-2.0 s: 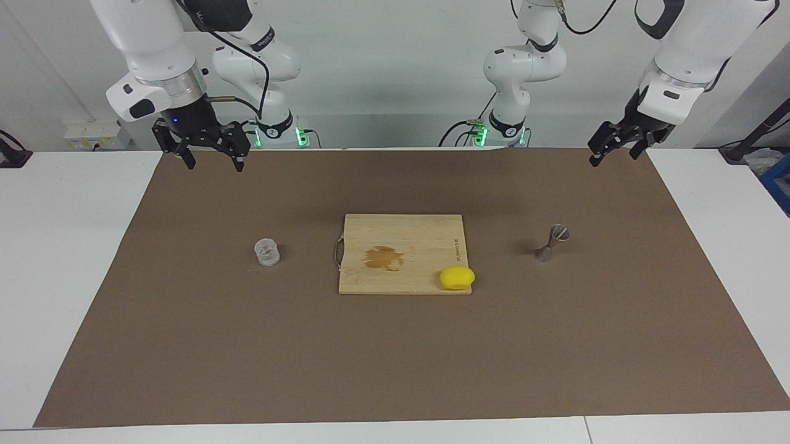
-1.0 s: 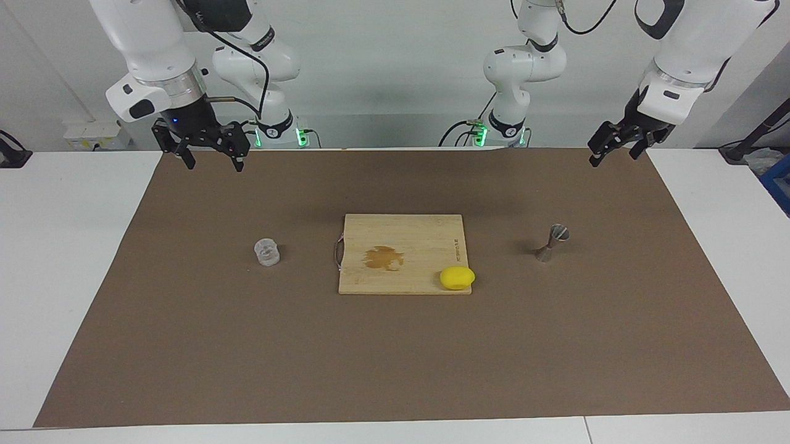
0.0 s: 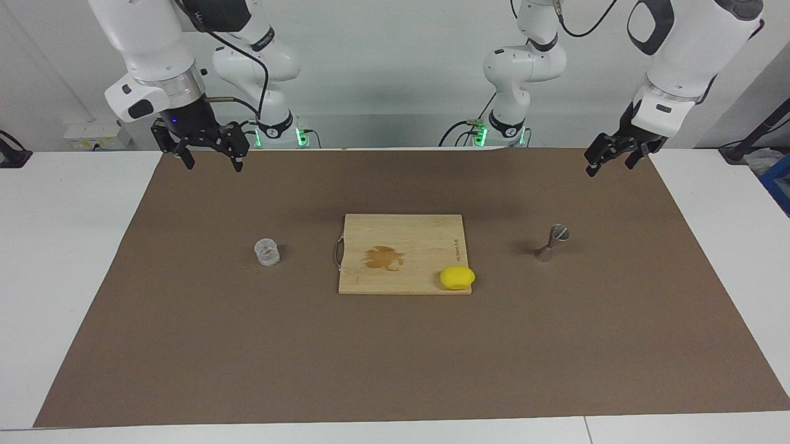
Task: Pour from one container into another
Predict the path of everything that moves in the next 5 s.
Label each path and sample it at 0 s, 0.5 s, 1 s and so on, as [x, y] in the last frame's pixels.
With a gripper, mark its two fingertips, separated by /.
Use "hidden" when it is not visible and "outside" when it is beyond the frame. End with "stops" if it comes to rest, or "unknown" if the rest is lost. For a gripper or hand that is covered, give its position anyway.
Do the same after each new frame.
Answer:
robot's left gripper: [593, 172]/[629, 165] [585, 179]/[619, 172] [585, 177]/[620, 170] [590, 176]/[625, 169] [595, 182]/[625, 174] [591, 197]/[622, 191] [586, 212]/[616, 217] [580, 219]/[606, 233] [569, 224]/[590, 247] [564, 214]/[578, 243] [561, 217]/[576, 250]
robot's right gripper: [193, 166]/[238, 168] [193, 165]/[238, 168] [193, 165]/[238, 167] [193, 165]/[238, 167] [193, 165]/[238, 167] [193, 165]/[237, 168] [195, 169]/[236, 178] [191, 181]/[220, 200] [219, 201]/[221, 229] [226, 219]/[222, 249] [241, 232]/[237, 262]

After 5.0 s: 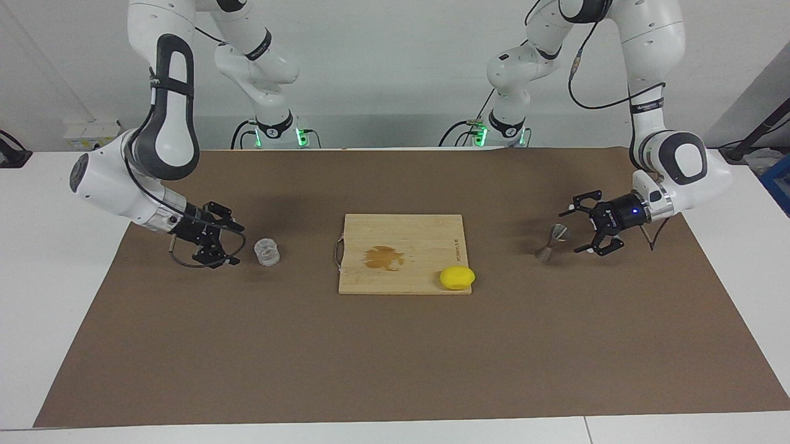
metal jigger: [552, 243] [552, 243] [552, 243] [552, 243] [552, 243] [552, 243] [552, 243] [552, 243] [551, 244] [538, 245] [506, 245]
robot's left gripper: [561, 217]/[576, 250] [561, 219]/[571, 254] [561, 219]/[575, 252] [552, 223]/[564, 254] [550, 219]/[562, 249] [550, 219]/[562, 248] [549, 222]/[558, 245] [552, 225]/[559, 242] [552, 226]/[560, 243] [539, 227]/[546, 244] [509, 227]/[514, 244]
robot's right gripper: [241, 232]/[237, 262] [249, 231]/[246, 261] [249, 239]/[247, 266] [260, 239]/[257, 266] [268, 237]/[268, 264] [269, 237]/[268, 264] [273, 237]/[273, 263] [268, 237]/[268, 264] [271, 237]/[268, 265] [270, 238]/[266, 265] [270, 244]/[267, 262]

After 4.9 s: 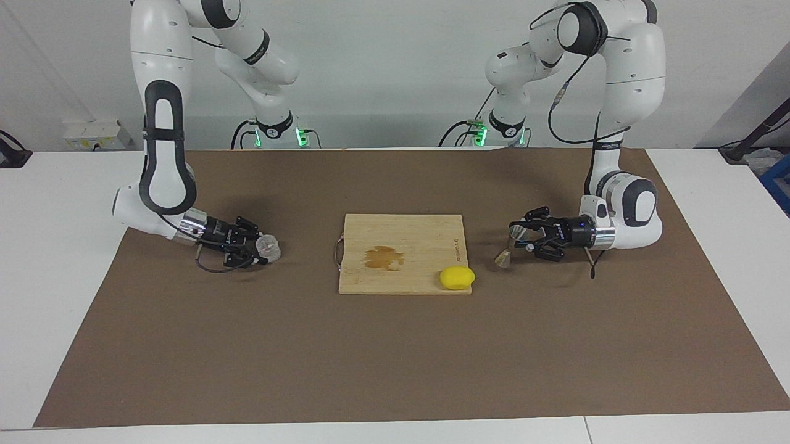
small clear glass: [268, 249] [268, 249] [268, 248] [268, 248] [269, 245] [272, 239] [294, 230] [328, 225] [347, 221] [360, 217] [369, 215]
metal jigger: [510, 245] [479, 240] [445, 238] [407, 234] [384, 233] stops
robot's left gripper: [513, 227]/[518, 244] [480, 222]/[484, 239] [447, 220]/[450, 238] [402, 217]/[406, 235] [379, 216]/[383, 234] [380, 219]/[385, 237] [381, 221]/[386, 238] [383, 216]/[391, 243] [391, 216]/[402, 247] [416, 218]/[428, 249] [464, 218]/[475, 248]
robot's right gripper: [270, 243]/[267, 263] [270, 243]/[267, 262] [272, 242]/[269, 262] [274, 242]/[271, 261] [275, 244]/[273, 258] [278, 238]/[276, 252] [305, 227]/[304, 243] [331, 225]/[330, 242] [346, 222]/[346, 238] [355, 220]/[356, 236] [361, 218]/[363, 233]

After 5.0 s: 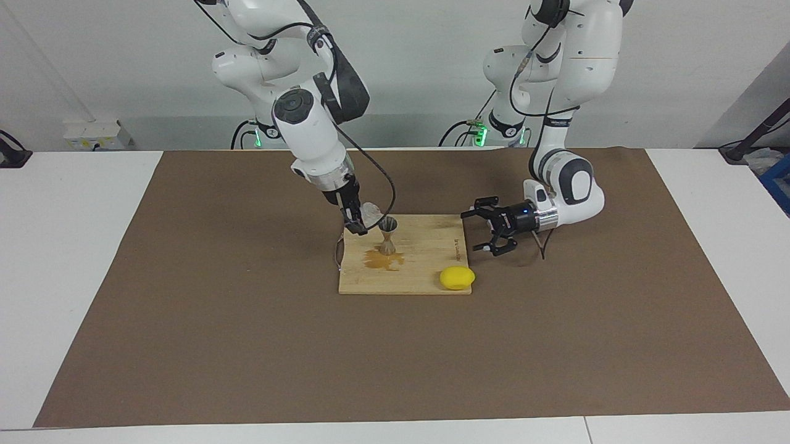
small clear glass: [369, 215] [373, 216] [371, 219] [370, 221] [371, 221] [371, 221] [366, 221] [348, 226] [311, 234] [286, 241] [277, 247]
robot's left gripper: [466, 218]/[477, 248] [516, 212]/[527, 240] [552, 210]/[561, 237] [585, 209]/[592, 235] [594, 203]/[602, 229] [587, 187]/[601, 217] [569, 174]/[597, 203] [567, 171]/[604, 192] [576, 176]/[615, 188] [573, 180]/[610, 183] [573, 180]/[609, 183]
robot's right gripper: [361, 218]/[363, 233] [362, 219]/[367, 233] [364, 219]/[369, 232] [360, 221]/[367, 234] [361, 221]/[367, 234] [364, 220]/[368, 233] [362, 222]/[364, 237] [339, 230]/[340, 247] [303, 236]/[303, 251] [285, 243]/[286, 257] [281, 246]/[281, 260]

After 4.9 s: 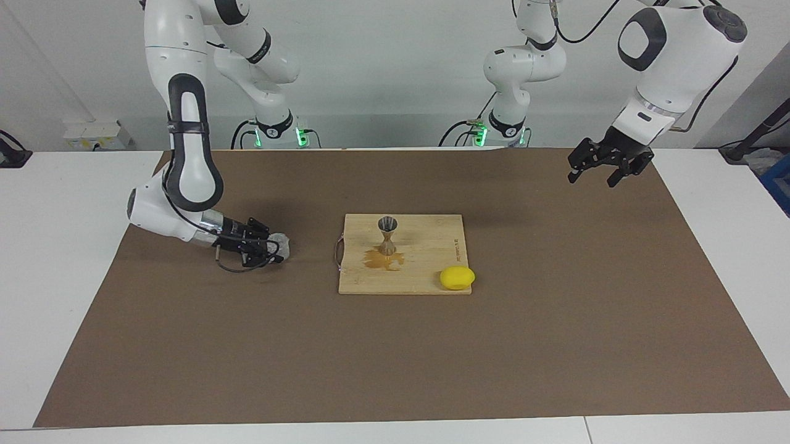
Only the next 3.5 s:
robot's left gripper: [573, 180]/[609, 183] [582, 181]/[620, 182] [589, 180]/[627, 181] [592, 185]/[632, 186] [595, 189]/[635, 189] [597, 179]/[637, 178] stops
robot's right gripper: [282, 246]/[282, 260] [272, 242]/[271, 266] [248, 228]/[255, 251] [229, 218]/[255, 231] [191, 200]/[232, 204] [181, 184]/[225, 187] stops

